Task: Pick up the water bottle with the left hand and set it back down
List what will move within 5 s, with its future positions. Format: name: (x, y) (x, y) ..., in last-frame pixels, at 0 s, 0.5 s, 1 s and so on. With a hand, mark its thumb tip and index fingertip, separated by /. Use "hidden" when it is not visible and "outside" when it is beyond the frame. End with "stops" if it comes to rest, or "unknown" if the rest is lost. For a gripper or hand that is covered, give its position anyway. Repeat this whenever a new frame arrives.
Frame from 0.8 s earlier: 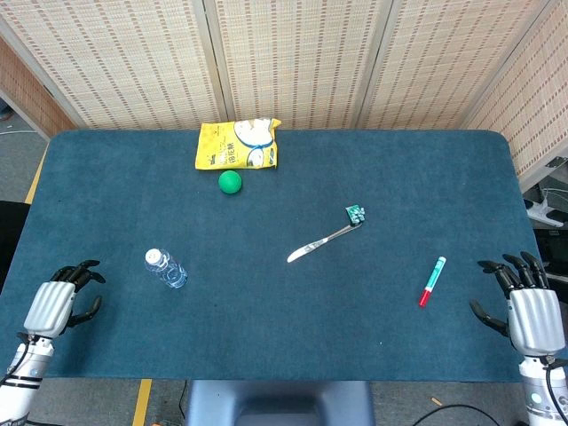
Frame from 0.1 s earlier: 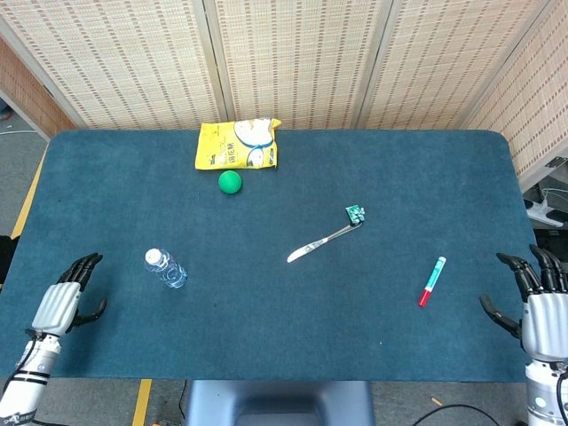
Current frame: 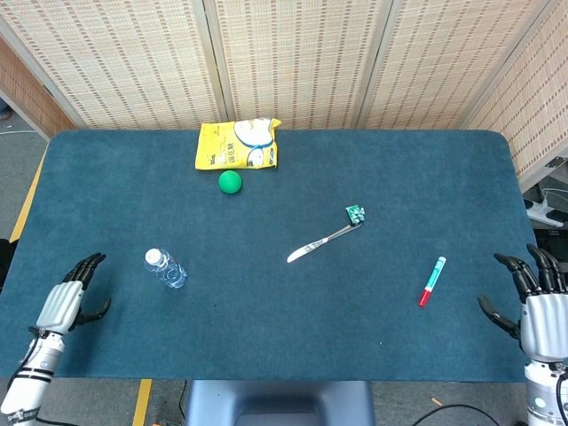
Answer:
clear water bottle with white cap: (167, 269) (167, 269) (168, 269) (172, 267) (169, 269) (166, 268) (149, 259) (140, 253) stops
left hand: (110, 299)/(106, 256) (132, 286)/(124, 245) (152, 275)/(142, 236) (162, 274)/(152, 238) (167, 277)/(163, 239) (168, 271)/(172, 249) (156, 268)/(160, 244) (147, 262)/(152, 239) (140, 256)/(149, 238) (144, 265)/(147, 239) (142, 260)/(147, 238)
right hand: (479, 296)/(494, 255) (476, 299)/(488, 257) (473, 301)/(484, 259) (473, 300)/(483, 257) (472, 298)/(482, 256) (472, 298)/(483, 255) (472, 298)/(482, 256) (471, 299)/(480, 256) stops

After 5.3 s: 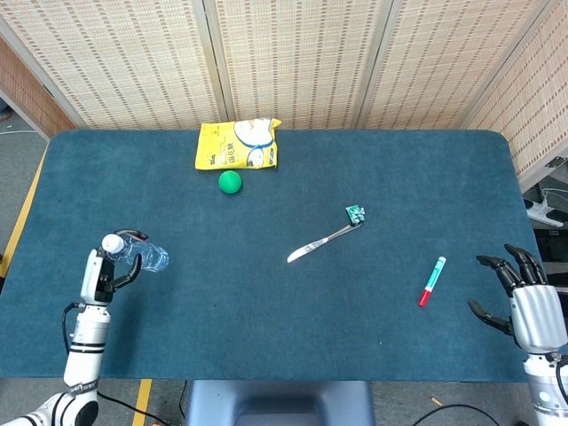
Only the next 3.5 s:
clear water bottle with white cap: (137, 253) (113, 242) (139, 260) (111, 249) (153, 260) (156, 258) (154, 254) (150, 255)
left hand: (139, 255)/(148, 237) (119, 245)/(124, 225) (145, 261)/(150, 244) (119, 252)/(122, 231) (161, 260)/(160, 240) (165, 263)/(152, 226) (153, 263)/(138, 220) (134, 260)/(122, 215)

